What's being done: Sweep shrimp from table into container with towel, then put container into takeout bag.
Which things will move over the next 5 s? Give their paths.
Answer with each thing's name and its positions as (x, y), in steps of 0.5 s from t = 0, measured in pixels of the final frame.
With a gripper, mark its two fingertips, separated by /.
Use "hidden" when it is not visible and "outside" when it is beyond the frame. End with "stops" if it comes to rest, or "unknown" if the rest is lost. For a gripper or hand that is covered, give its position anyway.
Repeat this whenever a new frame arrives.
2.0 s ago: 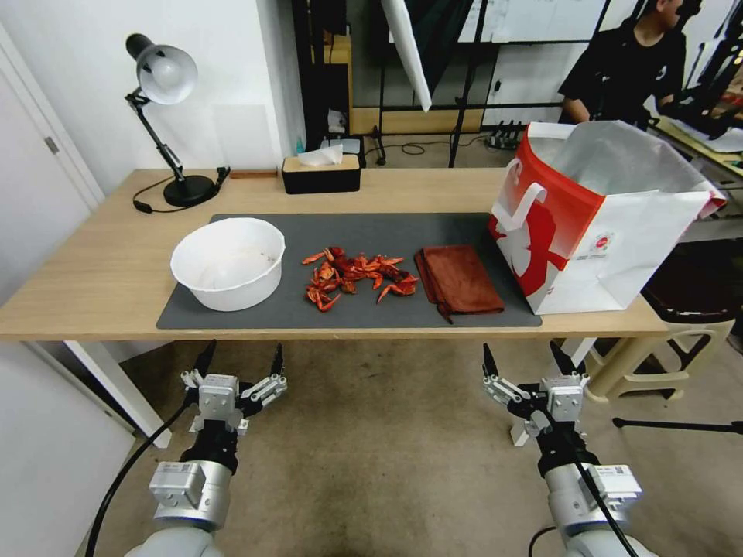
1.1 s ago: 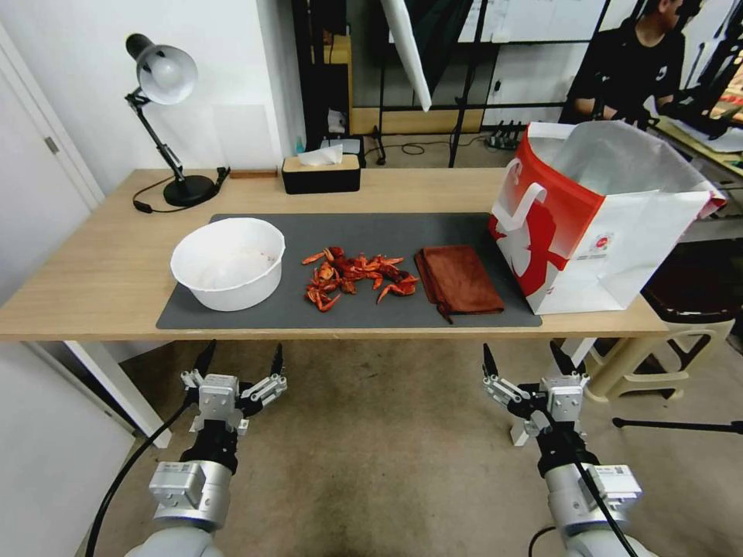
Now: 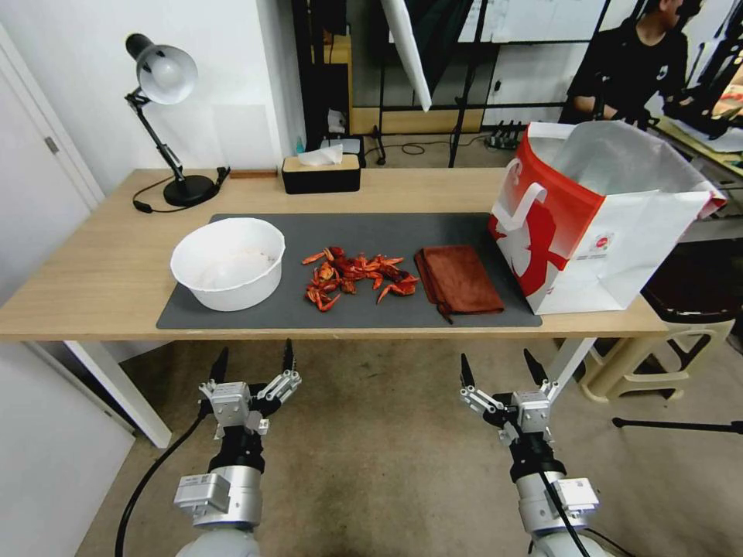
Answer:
white plastic container: (229, 263) (229, 263) (229, 263) (229, 263) (229, 263) (229, 263) (229, 263) (229, 263) (241, 258) (248, 272) (292, 341)
robot's left gripper: (228, 351)/(287, 343) (209, 326)/(270, 319) (202, 250)/(259, 259) (243, 239)/(272, 285) (217, 260)/(223, 311) (208, 270)/(201, 322) (222, 270)/(209, 315) (228, 294)/(221, 310) (223, 303)/(223, 303) (227, 318)/(227, 318) (262, 392)/(261, 392)

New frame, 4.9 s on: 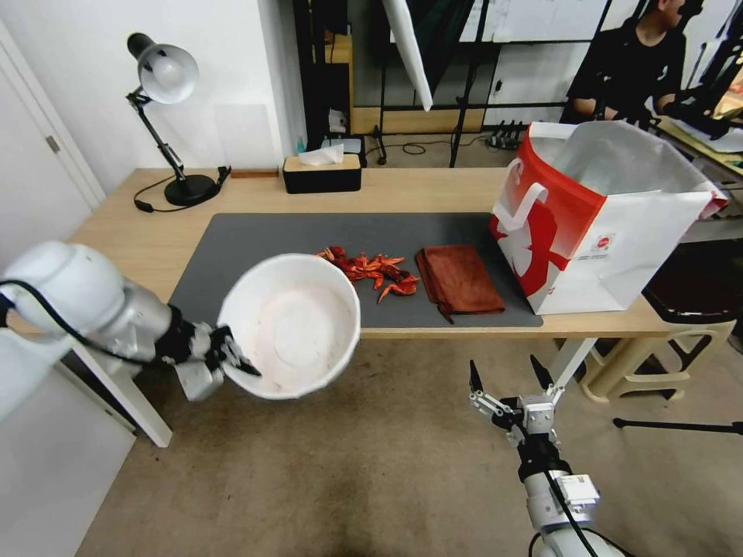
white plastic container: (289, 326) (302, 402) (306, 426) (315, 411) (331, 384) (345, 382) stops
robot's left gripper: (258, 377)/(258, 378) (259, 450)/(259, 450) (264, 459)/(263, 459) (274, 445)/(274, 445) (285, 424)/(285, 424) (298, 410)/(298, 410) (310, 406)/(310, 406) stops
robot's right gripper: (532, 358)/(474, 363) (543, 357)/(482, 361) (546, 355)/(485, 359) (543, 352)/(482, 358) (541, 348)/(480, 354) (540, 342)/(479, 348) (537, 282)/(480, 286) (507, 261)/(459, 267) (487, 276)/(443, 281) (483, 281)/(441, 285) (474, 285)/(458, 286)

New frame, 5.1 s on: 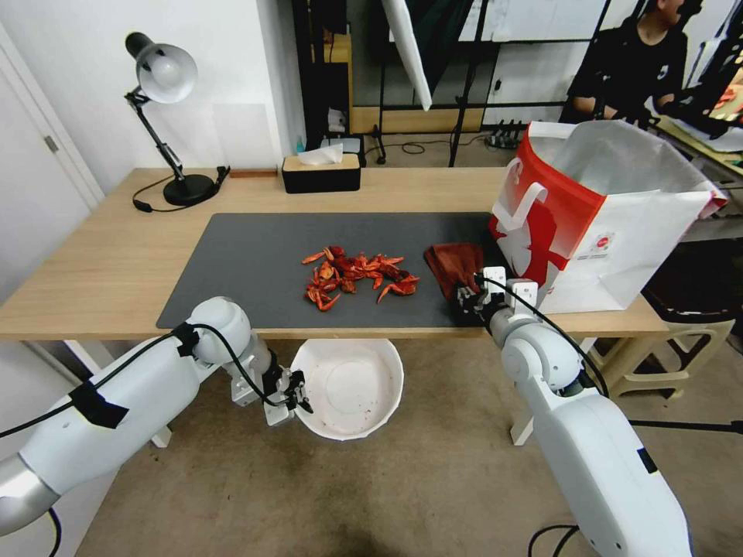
white plastic container: (346, 383) (349, 384) (351, 384) (355, 383) (357, 381) (355, 376) (355, 373) (355, 372) (354, 371) stops
reddish-brown towel: (459, 275) (458, 256) (442, 228) (421, 246) (405, 263) (395, 275) (388, 285) (383, 291) (379, 298) (374, 304) (371, 305)
pile of red shrimp: (354, 276) (354, 276) (354, 276) (353, 276) (351, 278) (347, 282) (340, 288) (334, 292) (331, 296) (329, 300) (324, 305)
robot's left gripper: (309, 410)/(309, 410) (312, 410)/(311, 411) (316, 413)/(316, 413) (323, 413)/(322, 413) (319, 407)/(319, 407) (318, 401)/(318, 401) (319, 400)/(319, 400) (319, 398)/(319, 398) (318, 399)/(318, 399) stops
robot's right gripper: (473, 286)/(462, 287) (474, 250)/(471, 250) (455, 233)/(452, 234) (435, 255)/(432, 256) (418, 272)/(416, 274) (411, 287)/(408, 289) (403, 299)/(400, 301) (397, 305)/(394, 308) (394, 312)/(391, 314) (389, 319)/(386, 322) (384, 329)/(381, 332)

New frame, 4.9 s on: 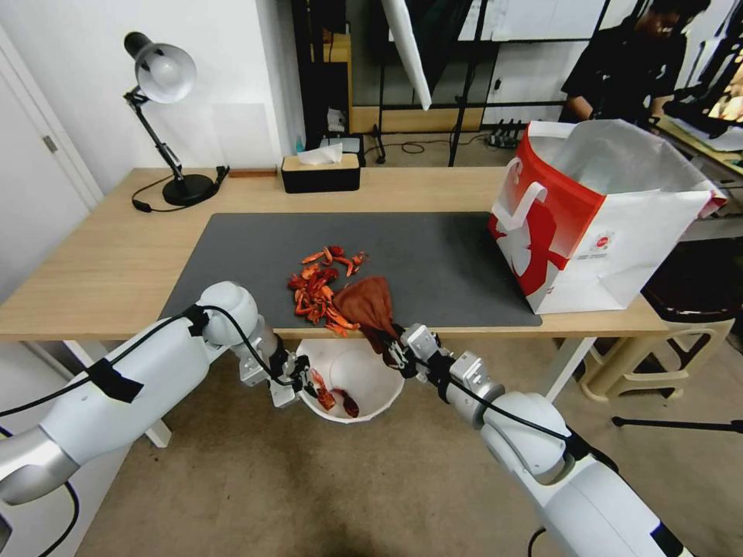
white plastic container: (349, 369) (345, 369) (340, 368) (336, 367) (331, 364) (326, 361) (323, 360) (321, 359) stops
reddish-brown towel: (369, 310) (378, 287) (387, 263) (391, 245) (381, 245) (370, 246) (358, 251) (349, 264) (340, 277) (335, 287) (336, 294)
pile of red shrimp: (324, 304) (323, 306) (321, 309) (320, 311) (320, 310) (319, 310) (317, 311) (314, 318) (311, 324) (308, 334) (307, 346)
robot's left gripper: (314, 395)/(314, 395) (313, 392)/(313, 393) (308, 394)/(307, 394) (298, 395)/(298, 395) (293, 392)/(293, 392) (292, 389)/(291, 389) (287, 389)/(287, 389) (286, 388)/(286, 388) (283, 386)/(283, 386) stops
robot's right gripper: (384, 327)/(381, 329) (381, 345)/(378, 348) (386, 321)/(382, 324) (416, 247)/(413, 248) (413, 234)/(409, 235) (384, 252)/(381, 253) (370, 260)/(367, 262) (361, 270)/(359, 273) (353, 284)/(351, 287) (352, 293)/(351, 296) (357, 298)/(356, 300)

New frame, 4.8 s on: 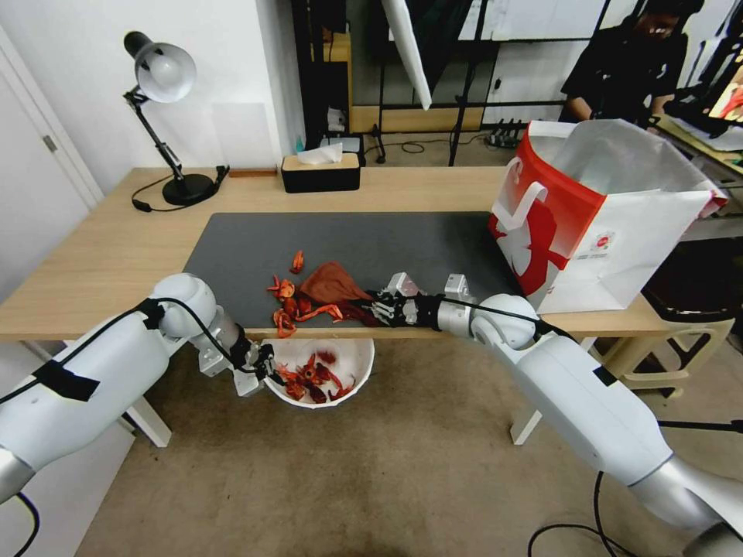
white plastic container: (317, 355) (317, 355) (316, 354) (315, 353) (310, 354) (301, 356) (294, 358) (284, 358) stops
reddish-brown towel: (336, 291) (336, 299) (336, 305) (333, 316) (332, 297) (332, 256) (327, 227) (303, 250) (289, 274) (281, 305) (276, 328)
pile of red shrimp: (306, 342) (307, 351) (309, 359) (310, 366) (307, 369) (302, 370) (297, 371) (289, 371) (284, 371) (283, 375) (282, 381)
robot's left gripper: (280, 383)/(280, 383) (280, 383)/(280, 383) (277, 382)/(277, 382) (276, 379)/(276, 379) (275, 379)/(275, 379) (268, 382)/(268, 382) (259, 387)/(259, 387) (244, 390)/(244, 390) stops
robot's right gripper: (356, 295)/(354, 298) (357, 302)/(356, 305) (359, 309)/(357, 312) (357, 323)/(355, 326) (353, 308)/(352, 311) (352, 233)/(349, 235) (342, 224)/(339, 226) (313, 250)/(311, 252) (308, 276)/(306, 278) (304, 312)/(303, 315) (298, 337)/(297, 340)

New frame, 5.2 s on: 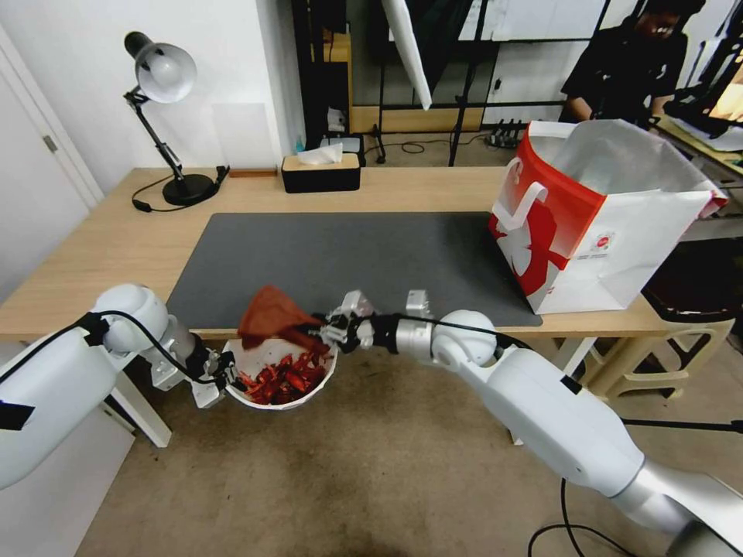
white plastic container: (280, 357) (282, 360) (286, 362) (287, 367) (289, 372) (291, 376) (289, 393) (294, 411) (316, 391) (323, 306) (349, 236)
reddish-brown towel: (277, 320) (385, 239) (447, 248) (446, 263) (445, 277) stops
pile of red shrimp: (282, 381) (286, 381) (290, 384) (291, 388) (292, 391) (294, 397) (293, 415) (298, 436) (325, 418) (334, 333) (354, 260)
robot's left gripper: (244, 390)/(244, 390) (247, 393)/(247, 393) (251, 395)/(251, 395) (249, 397)/(248, 397) (247, 398)/(247, 398) (252, 402)/(252, 402) (254, 416)/(254, 416) (247, 441)/(247, 441) (274, 425)/(274, 425) (296, 360)/(295, 360) (329, 299)/(329, 299)
robot's right gripper: (301, 320)/(299, 324) (402, 246)/(398, 248) (456, 254)/(452, 254) (468, 263)/(435, 265) (478, 261)/(431, 264) (495, 270)/(445, 276) (504, 340)/(454, 345) (495, 356)/(446, 360) (507, 370)/(456, 373) (501, 371)/(450, 375) (499, 370)/(448, 374)

